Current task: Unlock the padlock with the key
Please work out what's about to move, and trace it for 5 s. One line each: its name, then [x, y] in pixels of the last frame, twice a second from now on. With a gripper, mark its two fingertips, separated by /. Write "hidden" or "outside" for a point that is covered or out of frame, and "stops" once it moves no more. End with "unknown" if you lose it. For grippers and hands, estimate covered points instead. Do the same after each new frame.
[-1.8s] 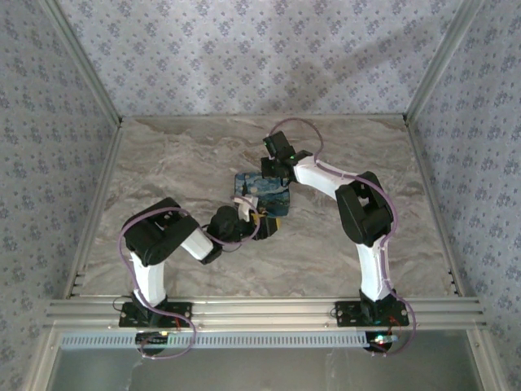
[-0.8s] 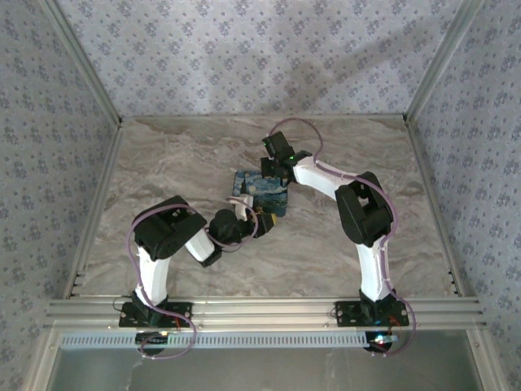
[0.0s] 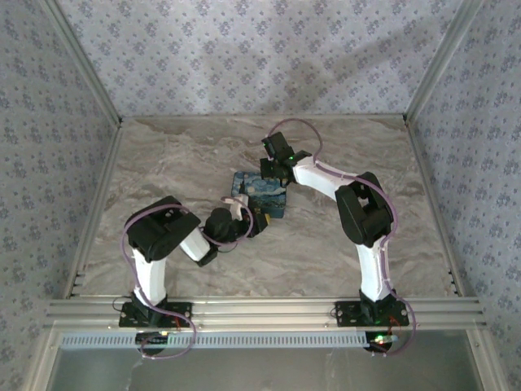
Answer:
blue Starry Night tin box: [259, 194] [259, 194] [260, 195] [261, 195] [264, 191] [266, 178] stops
small silver key: hidden hidden hidden hidden hidden [299, 195] [280, 208] [274, 204] stops
robot's left gripper: [262, 216]/[268, 216] [261, 219]/[264, 219] [261, 220]/[262, 220] [258, 222]/[259, 222] [261, 214]/[262, 213] [270, 198]/[270, 197] stops
robot's right gripper: [270, 168]/[270, 168] [269, 168]/[270, 168] [272, 169]/[272, 169] [287, 159]/[287, 159] [305, 170]/[306, 170] [302, 198]/[302, 198] [283, 212]/[284, 212] [277, 207]/[277, 207] stops

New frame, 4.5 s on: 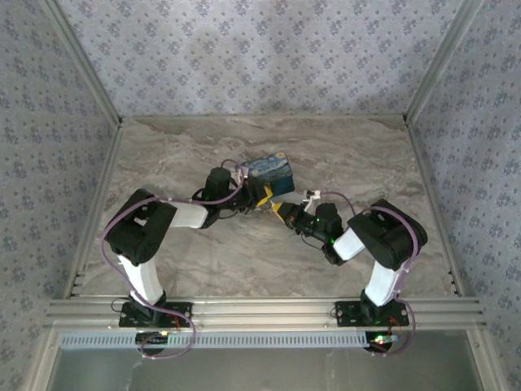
small silver key: [272, 203] [272, 203] [272, 201] [271, 197] [271, 195] [272, 195] [271, 195] [269, 195] [270, 195] stops
robot's right gripper: [275, 207]/[275, 207] [275, 206]/[275, 207] [275, 206]/[275, 206] [272, 201]/[273, 201] [274, 199]/[274, 199] [274, 199]/[274, 199] [274, 199]/[274, 200] [273, 199]/[273, 199] [273, 198]/[273, 198] [273, 198]/[273, 198] [270, 193]/[270, 193]

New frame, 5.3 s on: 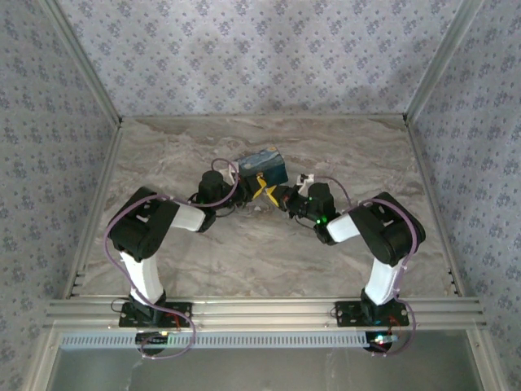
blue Starry Night tin box: [261, 169] [264, 175] [267, 180] stops
small blue padlock: [263, 182] [265, 192] [267, 199] [268, 202] hidden hidden hidden [269, 203] [269, 202] hidden hidden
small silver key: [266, 189] [269, 199] [271, 208] [270, 211] hidden hidden hidden [269, 212] [269, 211] hidden hidden
robot's left gripper: [265, 186]/[266, 185] [268, 194]/[268, 193] [266, 202]/[267, 201] stops
robot's right gripper: [268, 191]/[268, 191] [271, 198]/[272, 202] [281, 210]/[286, 214] [278, 216]/[285, 216] [269, 212]/[279, 209] [265, 211]/[275, 207] [270, 210]/[270, 210] [270, 211]/[271, 211] [269, 210]/[277, 208] [268, 208]/[277, 205] [266, 207]/[271, 205]

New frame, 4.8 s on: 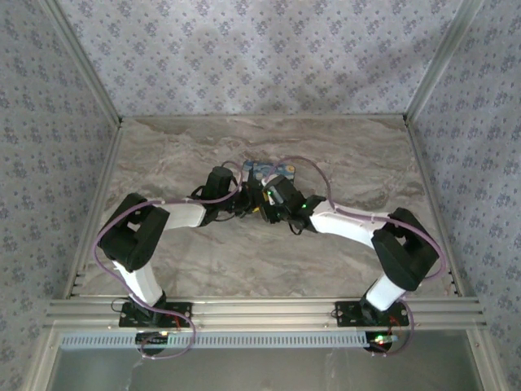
robot's left gripper: [267, 202]/[268, 201] [266, 201]/[266, 200] [265, 204]/[266, 204] [256, 214]/[262, 209] [242, 205]/[249, 200] [230, 204]/[239, 198] [228, 203]/[236, 197] [226, 201]/[234, 195] [221, 189]/[230, 183] [222, 187]/[231, 181] [216, 182]/[226, 176]
robot's right gripper: [265, 208]/[273, 205] [267, 207]/[268, 206] [268, 212]/[276, 209] [271, 215]/[278, 212] [265, 220]/[273, 217] [261, 221]/[270, 217] [263, 221]/[268, 219] [267, 221]/[267, 221] [268, 219]/[269, 219] [264, 213]/[264, 213] [263, 211]/[263, 211]

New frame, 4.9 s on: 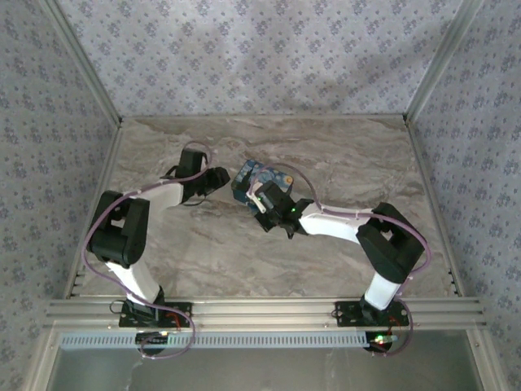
robot's left gripper: [217, 184]/[227, 178] [221, 181]/[230, 175] [226, 179]/[233, 174] [230, 184]/[237, 180] [225, 188]/[233, 183] [219, 191]/[227, 185] [215, 194]/[225, 188] [211, 199]/[222, 193] [209, 199]/[220, 193] [188, 200]/[211, 188] [150, 184]/[179, 177]
robot's right gripper: [263, 211]/[263, 210] [262, 210]/[262, 210] [258, 209]/[258, 209] [255, 204]/[255, 204] [259, 207]/[260, 207] [289, 207]/[289, 206] [336, 210]/[336, 210] [336, 215]/[337, 215] [333, 211]/[341, 215] [326, 194]/[353, 206] [338, 170]/[369, 176]

